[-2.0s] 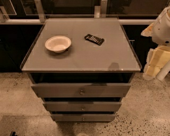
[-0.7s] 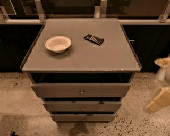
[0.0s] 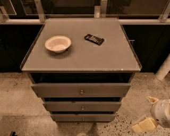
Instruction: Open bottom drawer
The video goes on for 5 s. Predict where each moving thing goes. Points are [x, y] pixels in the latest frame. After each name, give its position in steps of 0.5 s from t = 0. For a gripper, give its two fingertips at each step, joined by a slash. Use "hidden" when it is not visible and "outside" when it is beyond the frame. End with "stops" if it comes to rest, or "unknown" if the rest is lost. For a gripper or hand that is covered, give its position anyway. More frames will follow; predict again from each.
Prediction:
robot gripper with yellow fingers: [148, 97]/[132, 129] [143, 101]/[127, 126] [139, 104]/[126, 123] [132, 109]/[128, 116] [129, 112]/[129, 113] [126, 110]/[126, 112] [119, 108]/[118, 110] [116, 109]/[115, 111] [116, 110]/[115, 113] [112, 116]/[111, 118] [109, 119]/[109, 120]

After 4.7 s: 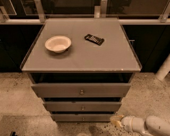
robot gripper with yellow fingers: [111, 117]/[110, 119] [109, 119]/[108, 121] [107, 119]/[106, 121] [105, 119]/[105, 121] [103, 118]/[103, 120] [103, 120]/[103, 122] [103, 120]/[102, 122] [102, 119]/[102, 121] [102, 117]/[101, 119] [102, 115]/[101, 117] [100, 114]/[100, 116]

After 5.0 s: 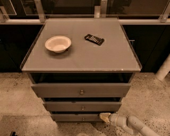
robot gripper with yellow fingers: [100, 114]/[100, 116] [99, 113]/[98, 115] [98, 112]/[98, 114] [99, 112]/[98, 114] [98, 112]/[98, 113] [98, 112]/[98, 113] [98, 112]/[97, 113] [97, 111]/[97, 113] [97, 111]/[97, 113] [97, 111]/[96, 113] [96, 113]/[96, 115]

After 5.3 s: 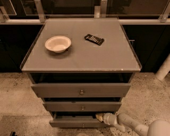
gray drawer with metal knob: [83, 120] [83, 121] [83, 123] [83, 124] [83, 125] [83, 128] [83, 129] stops
robot gripper with yellow fingers: [96, 114]/[96, 116] [97, 118]/[97, 119] [99, 121]/[99, 123] [100, 124]/[100, 126] [100, 126]/[100, 128] [100, 131]/[99, 133] [99, 134]/[99, 135] [100, 130]/[100, 132] [101, 121]/[100, 123] [100, 120]/[100, 123] [102, 119]/[99, 125]

